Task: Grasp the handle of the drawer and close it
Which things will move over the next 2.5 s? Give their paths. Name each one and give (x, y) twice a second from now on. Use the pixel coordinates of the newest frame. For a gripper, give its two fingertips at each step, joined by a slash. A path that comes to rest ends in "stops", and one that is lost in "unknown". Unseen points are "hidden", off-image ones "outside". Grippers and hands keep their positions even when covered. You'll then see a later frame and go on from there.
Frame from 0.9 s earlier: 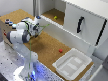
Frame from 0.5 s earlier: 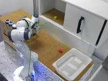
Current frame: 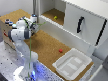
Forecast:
gripper: (33, 31)/(31, 29) (34, 30)/(29, 27) (35, 29)/(30, 26) (38, 29)/(33, 26) (44, 31)/(39, 28) (50, 35)/(44, 33)

